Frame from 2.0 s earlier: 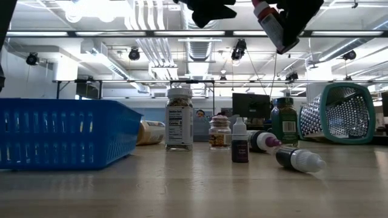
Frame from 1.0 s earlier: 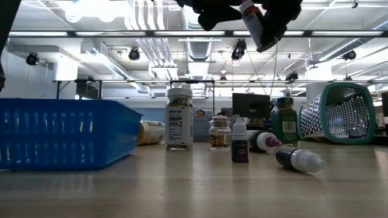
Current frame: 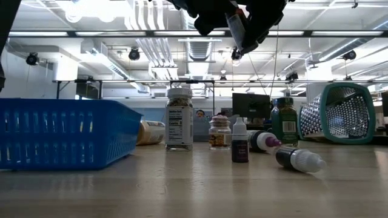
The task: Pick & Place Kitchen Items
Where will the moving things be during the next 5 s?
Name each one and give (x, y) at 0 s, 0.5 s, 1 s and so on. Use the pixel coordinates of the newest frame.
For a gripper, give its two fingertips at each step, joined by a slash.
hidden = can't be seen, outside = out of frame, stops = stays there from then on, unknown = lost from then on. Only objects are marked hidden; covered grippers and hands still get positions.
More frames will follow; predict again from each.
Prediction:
red squeeze bottle with white collar: (237, 27) (236, 26) (236, 27) (236, 27) (230, 33) (202, 34) (171, 37) (142, 34) (121, 29) (113, 43) (111, 69)
robot's left gripper: (234, 24)/(232, 11) (235, 17)/(232, 2) (234, 19)/(233, 7) (233, 18)/(232, 10) (226, 24)/(225, 16) (200, 25)/(197, 17) (171, 29)/(168, 21) (143, 21)/(134, 11) (127, 10)/outside (124, 34)/(109, 26) (119, 48)/(103, 42)
robot's right gripper: (243, 47)/(240, 53) (243, 48)/(240, 53) (243, 48)/(240, 53) (243, 48)/(240, 53) (247, 44)/(243, 53) (267, 44)/(261, 56) (276, 53)/(275, 62) (278, 59)/(279, 63) (278, 62)/(278, 63) (279, 67)/(279, 67) (280, 72)/(280, 72)

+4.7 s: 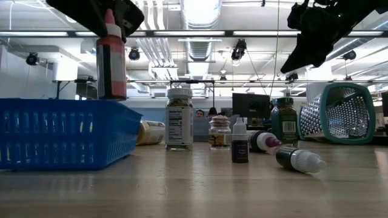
red squeeze bottle with white collar: (111, 61) (111, 75) (109, 85) (102, 72) (93, 90) (88, 87) (89, 89) (90, 103) (91, 104) stops
robot's left gripper: (121, 43)/(106, 36) (121, 55)/(106, 50) (118, 68)/(103, 64) (112, 48)/(92, 40) (106, 69)/(82, 62) (105, 64)/(78, 57) (103, 67)/(76, 61) (105, 82)/(75, 77) (108, 82)/(75, 77) (111, 76)/(64, 67) (105, 62)/(60, 50)

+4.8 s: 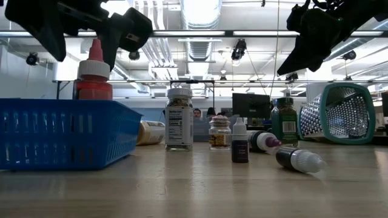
robot's left gripper: (108, 67)/(63, 56) (112, 49)/(72, 37) (126, 33)/(97, 23) (140, 23)/(123, 13) (139, 8)/(130, 2) (115, 21)/(112, 16) (101, 24)/(89, 18) (63, 14)/(42, 1) (40, 24)/(6, 11) outside outside
robot's right gripper: (277, 74)/(277, 74) (277, 73)/(277, 73) (277, 73)/(277, 73) (271, 64)/(271, 64) (266, 49)/(266, 49) (266, 49)/(266, 49) (266, 49)/(266, 49) (259, 39)/(259, 39) stops

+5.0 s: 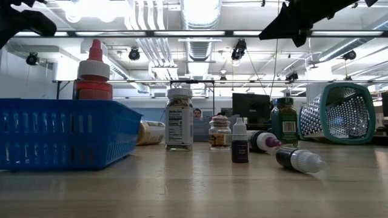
robot's left gripper: outside outside outside outside outside outside outside outside outside (1, 44)/outside (5, 47)/outside
robot's right gripper: (258, 38)/(258, 38) (257, 35)/(257, 35) (286, 46)/(286, 46) (284, 24)/(284, 24) (283, 16)/(283, 16) stops

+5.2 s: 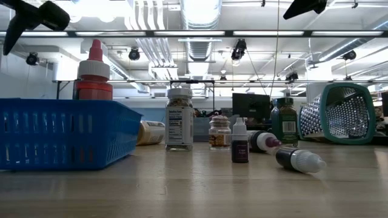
robot's left gripper: (4, 53)/outside outside outside outside outside outside outside outside outside outside outside

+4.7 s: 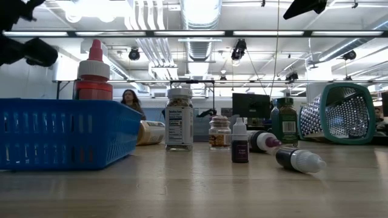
orange Mini-Wheats cereal box: hidden (11, 86) (34, 74) (52, 60) (73, 43) (99, 46) (104, 64) (98, 73) (97, 86) (99, 96) (101, 105)
blue plastic basket: (58, 134) (59, 134) (67, 134) (72, 134) stops
robot's left gripper: outside (31, 82)/(10, 77) (51, 72)/(39, 66) (57, 54)/(47, 45) (81, 34)/(75, 25) (101, 44)/(104, 38) (96, 57)/(104, 56) (89, 66)/(99, 67) (88, 82)/(98, 85) (91, 91)/(101, 93) (93, 103)/(102, 105)

